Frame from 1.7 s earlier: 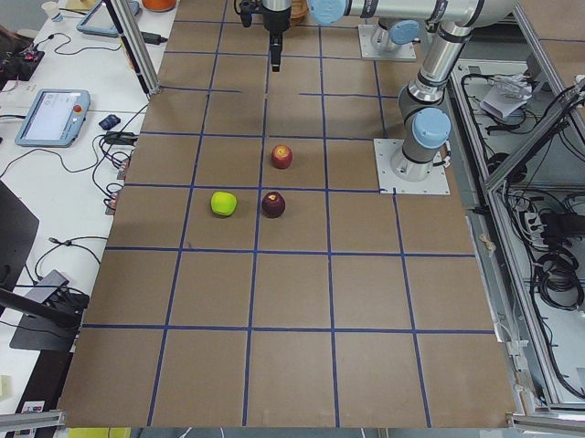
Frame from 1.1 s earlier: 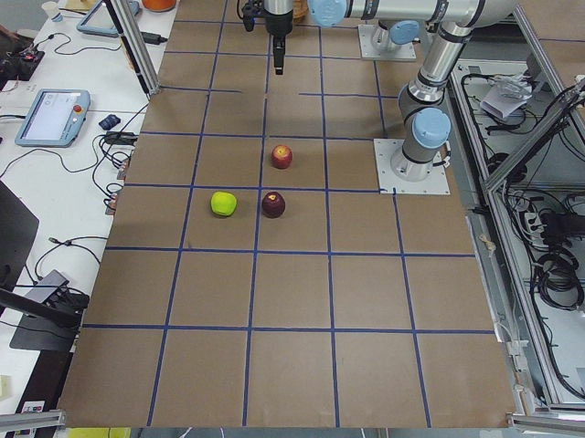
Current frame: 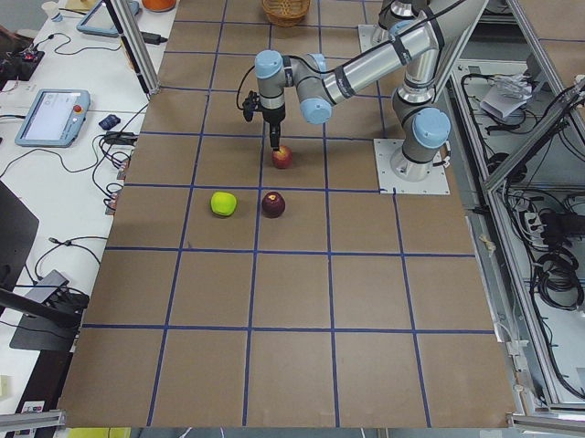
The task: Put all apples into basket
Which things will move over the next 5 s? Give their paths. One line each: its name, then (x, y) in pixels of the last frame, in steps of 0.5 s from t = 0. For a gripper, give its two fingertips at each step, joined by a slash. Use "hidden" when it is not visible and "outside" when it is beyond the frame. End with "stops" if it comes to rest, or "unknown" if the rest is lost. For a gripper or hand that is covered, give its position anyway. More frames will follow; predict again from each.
red-yellow apple: (282, 157) (282, 156) (283, 155) (283, 157) (283, 157) (277, 122) (274, 94) (272, 82) (269, 84) (265, 86) (264, 87)
robot's left gripper: (277, 150)/(278, 133) (282, 160)/(283, 142) (283, 163)/(284, 146) (282, 168)/(282, 151) (282, 169)/(282, 152) (277, 142)/(277, 127) (275, 96)/(274, 82) (271, 93)/(270, 79) (263, 93)/(263, 76) (253, 108)/(255, 90) (251, 161)/(256, 142)
robot's right gripper: outside outside outside outside outside outside outside outside outside (264, 16)/(267, 4) (261, 67)/(264, 55)

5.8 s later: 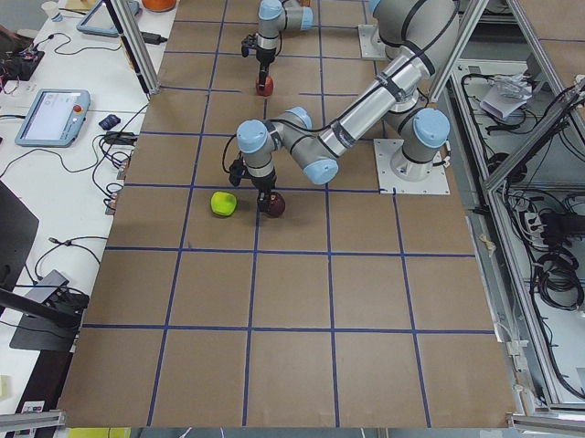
red-yellow apple: (264, 87) (264, 58) (265, 29) (265, 5) hidden hidden hidden hidden hidden hidden hidden
dark red apple: (273, 204) (267, 183) (261, 162) (256, 140) (258, 117) (259, 93) (261, 85) stops
robot's left gripper: (267, 211)/(271, 189) (273, 215)/(277, 193) (269, 204)/(273, 186) (254, 148)/(260, 132) (252, 108)/(256, 93) (260, 92)/(262, 78) (263, 91)/(264, 77) (262, 92)/(264, 76) (257, 97)/(256, 80) (249, 127)/(249, 106) (242, 176)/(243, 154)
robot's right gripper: (262, 90)/(265, 78) (260, 88)/(262, 78) (249, 49)/(252, 40) (265, 9)/outside outside outside outside outside (268, 14)/(271, 5) (267, 37)/(272, 27) (261, 65)/(267, 53)

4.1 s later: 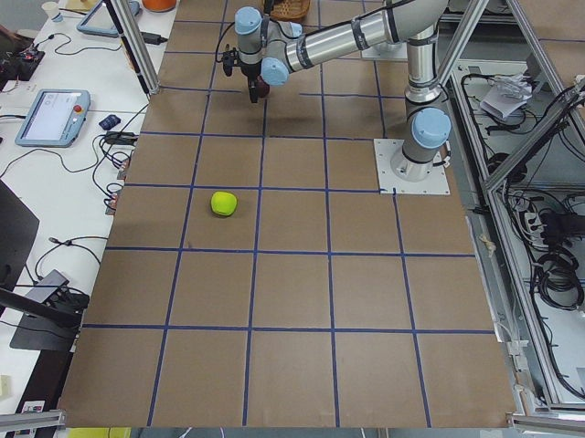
dark red apple: (262, 87) (262, 87) (262, 87) (262, 87) (260, 74) (259, 63) hidden hidden hidden hidden hidden
green apple: (224, 203) (224, 203) (224, 203) (224, 203) (224, 203) (224, 201) (222, 190) (225, 163) (236, 124) (253, 93) (260, 82)
robot's left gripper: (255, 101)/(254, 83) (248, 140)/(247, 119) (237, 183)/(240, 161) (223, 206)/(230, 183) (222, 213)/(228, 190) (223, 216)/(228, 194) (222, 211)/(226, 193) (225, 162)/(229, 145) (242, 101)/(242, 86) (257, 87)/(256, 74) (263, 90)/(261, 74)
robot's right gripper: (267, 20)/(271, 11) (266, 43)/(272, 33) (260, 70)/(266, 58) (260, 89)/(265, 76) (258, 95)/(262, 84) (255, 56)/(257, 46) (265, 6)/outside outside outside outside (276, 11)/(276, 2)

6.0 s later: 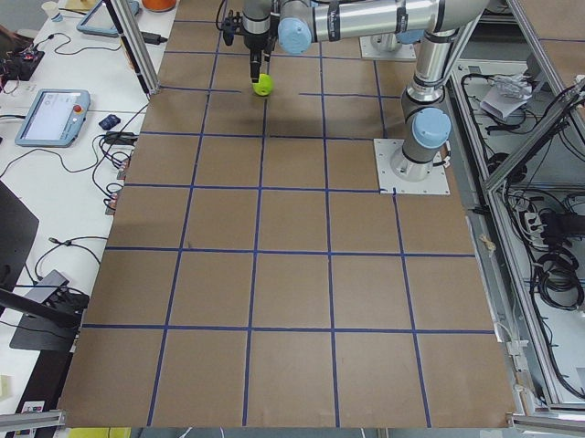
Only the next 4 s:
green apple: (263, 85) (263, 85) (263, 84) (262, 51) (265, 24) (277, 9) hidden hidden hidden
robot's left gripper: (258, 79)/(260, 60) (275, 68)/(276, 49) (274, 68)/(275, 50) (273, 68)/(275, 49) (269, 64)/(271, 45) stops
robot's right gripper: (266, 66)/(270, 56) (260, 86)/(264, 73) (258, 94)/(262, 82) (257, 69)/(260, 59) (260, 17)/(261, 6) (276, 3)/outside outside outside outside

